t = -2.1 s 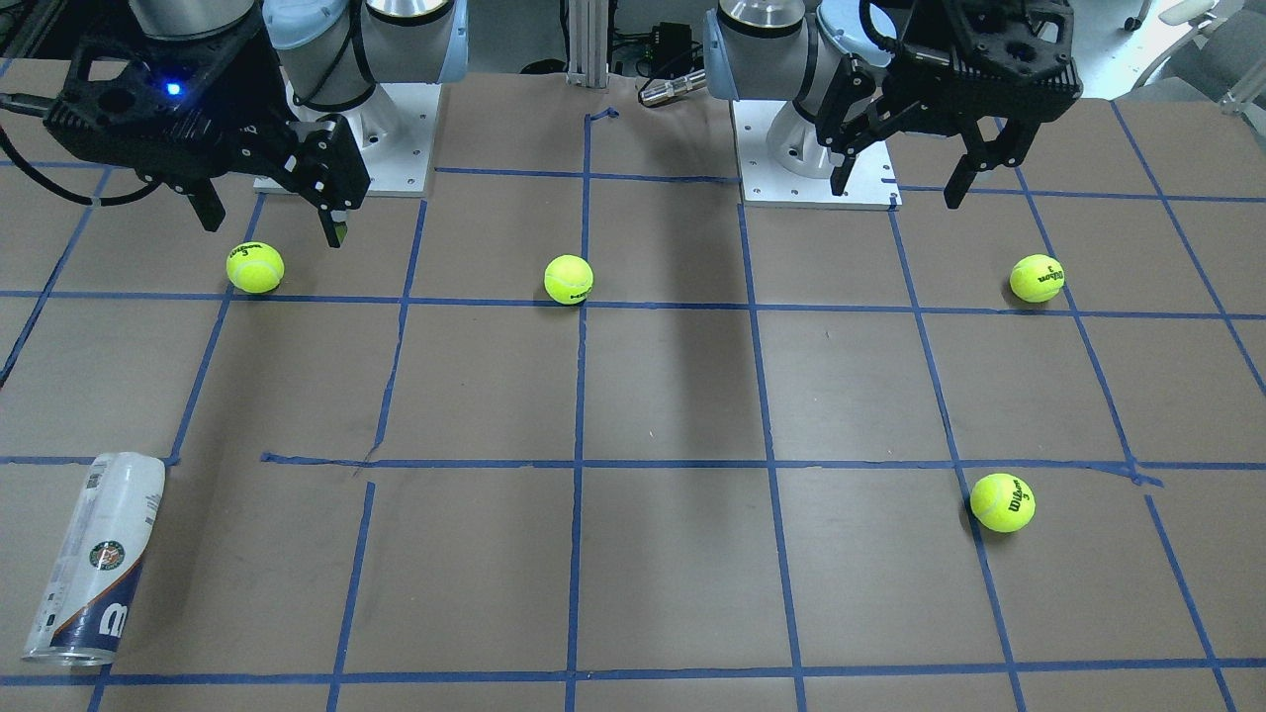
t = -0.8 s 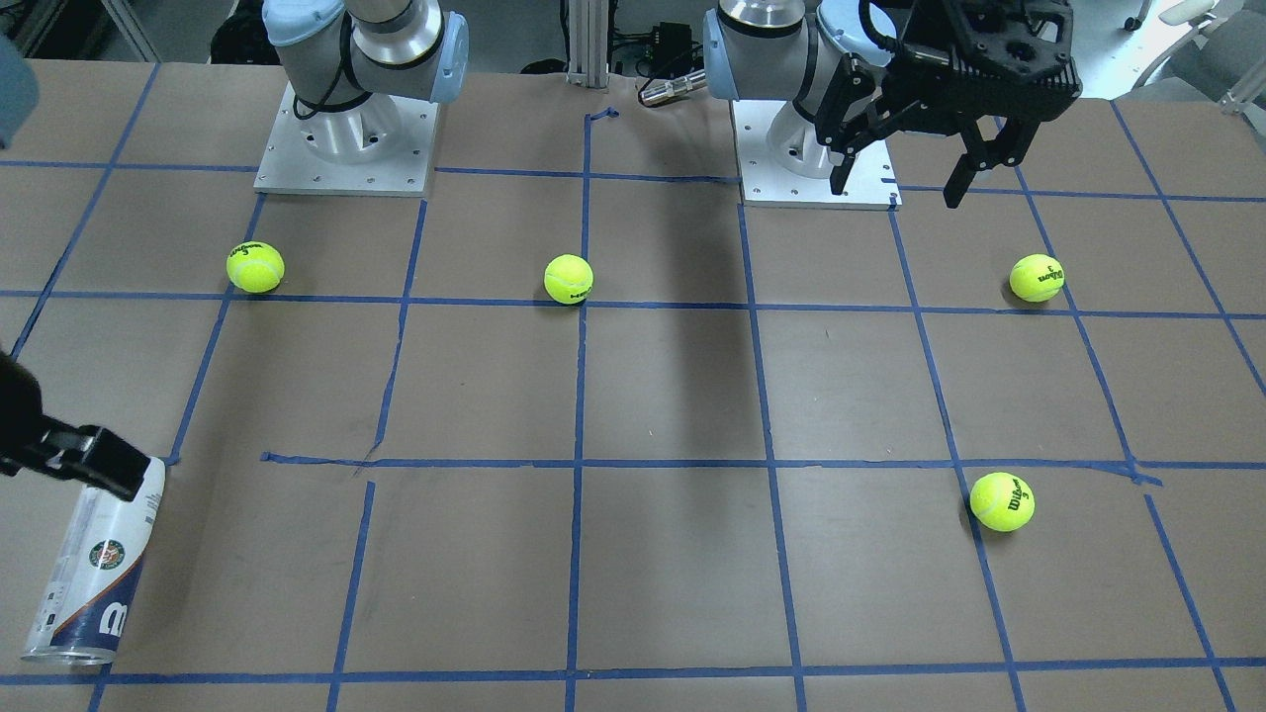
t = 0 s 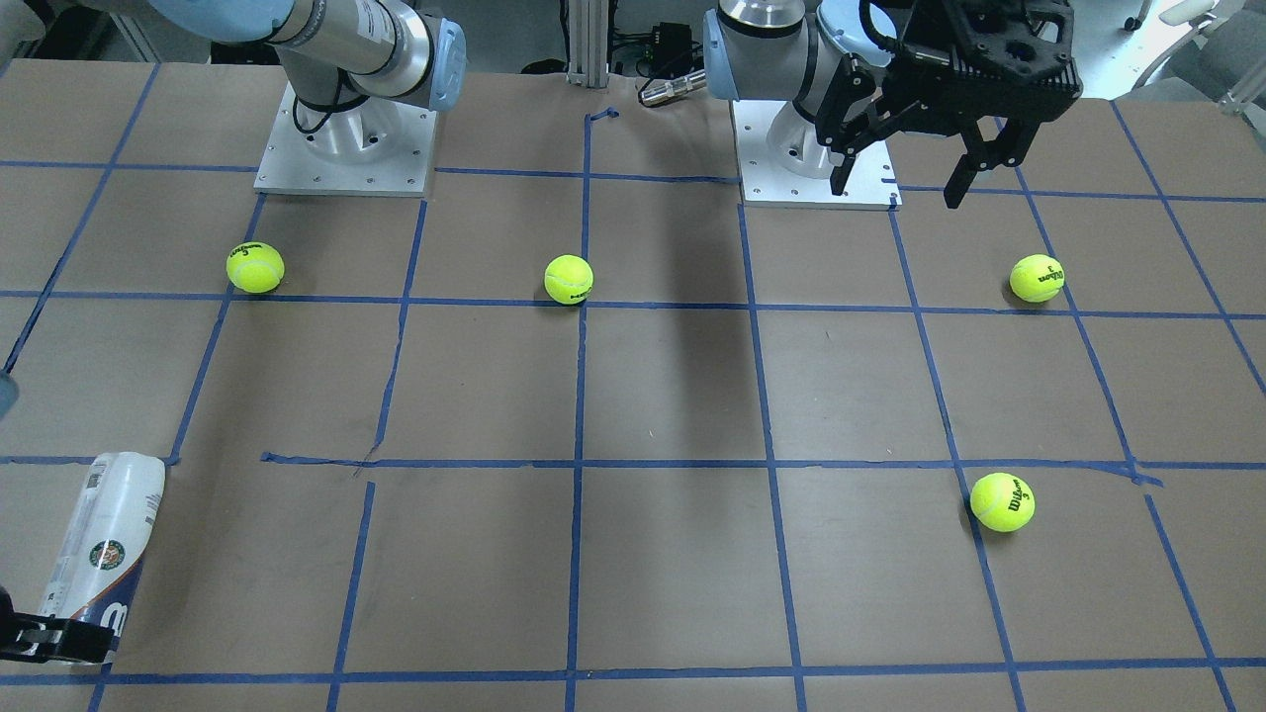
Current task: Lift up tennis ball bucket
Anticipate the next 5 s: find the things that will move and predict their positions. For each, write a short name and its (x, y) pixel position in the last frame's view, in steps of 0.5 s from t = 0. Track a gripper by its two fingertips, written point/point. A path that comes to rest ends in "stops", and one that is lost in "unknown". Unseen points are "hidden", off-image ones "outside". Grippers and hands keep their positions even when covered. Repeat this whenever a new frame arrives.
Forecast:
clear tennis ball can with white and blue label: (97, 558) (97, 558) (97, 558) (96, 560) (96, 562) (131, 566) (260, 576) (388, 585) (481, 568) (565, 544) (605, 524)
robot's right gripper: (95, 649)/outside (107, 650)/(16, 645) (126, 642)/(38, 638) (121, 649)/(33, 648) (121, 649)/(47, 651) (141, 655)/(57, 666) (308, 634)/(225, 678) (490, 588)/(448, 661) (611, 532)/(612, 600) (664, 502)/(676, 562) (695, 478)/(706, 536)

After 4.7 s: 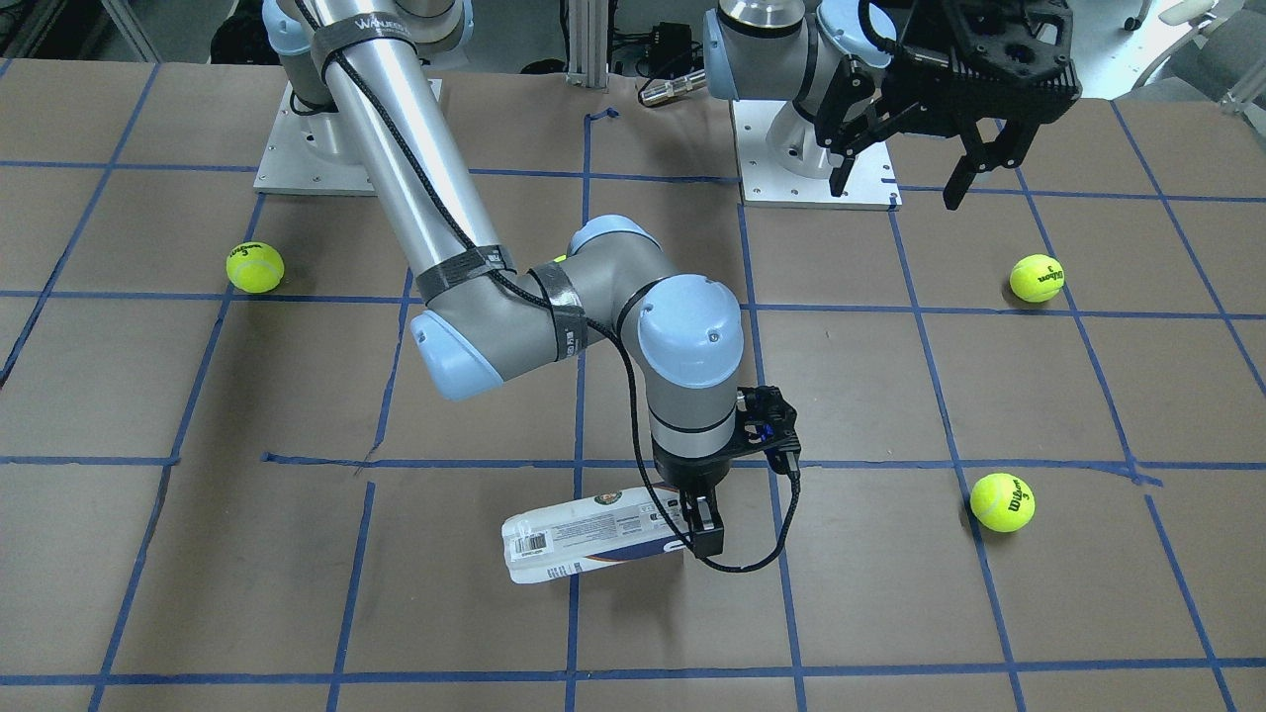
clear tennis ball can with white and blue label: (601, 534) (609, 517) (616, 499) (620, 488) stops
robot's left gripper: (942, 207)/(838, 195) (942, 206)/(837, 195) (943, 206)/(838, 195) (943, 206)/(838, 194) (943, 206)/(838, 194) (943, 205)/(839, 194) (944, 205)/(840, 195) (941, 209)/(838, 199) (871, 269)/(779, 249) (810, 376)/(737, 352) (783, 446)/(733, 424)
robot's right gripper: (684, 485)/(697, 543) (696, 477)/(704, 535) (699, 462)/(708, 519) (698, 443)/(707, 499) (697, 435)/(704, 500) (663, 448)/(659, 519) (557, 428)/(515, 504) (433, 288)/(341, 346) (375, 257)/(259, 282) (333, 260)/(219, 262) (327, 265)/(220, 253)

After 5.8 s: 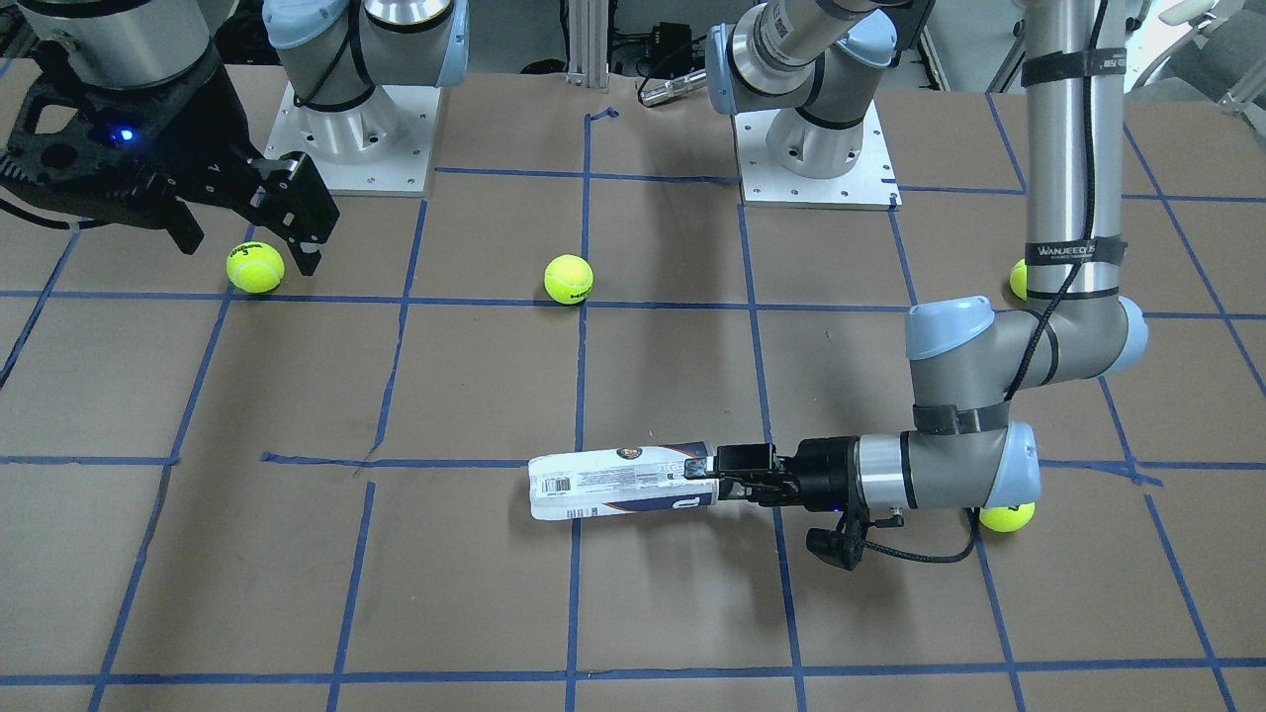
clear tennis ball can with white and blue label: (623, 481) (634, 488) (644, 495) (659, 503) (685, 520) (716, 540) (712, 544) (696, 542) stops
robot's left gripper: (712, 487)/(684, 468) (687, 479)/(674, 471) (684, 477)/(682, 476) (666, 466)/(661, 465) (707, 478)/(701, 476) (719, 495)/(714, 493) (677, 496)/(672, 493) (675, 498)/(670, 494) (711, 504)/(641, 466) (752, 400)/(654, 360) (810, 257)/(705, 239)

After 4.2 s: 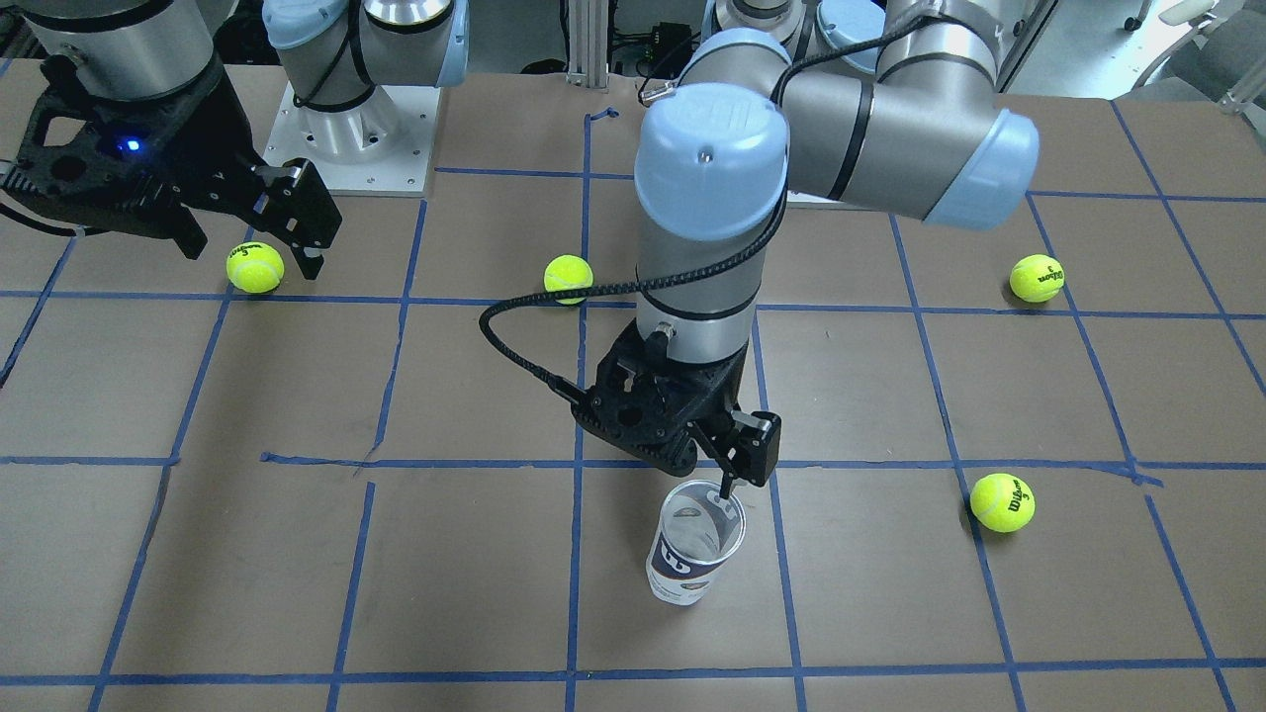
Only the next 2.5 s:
robot's left gripper: (722, 491)/(637, 448) (769, 342)/(668, 308) (838, 233)/(732, 222) (922, 212)/(818, 208) stops

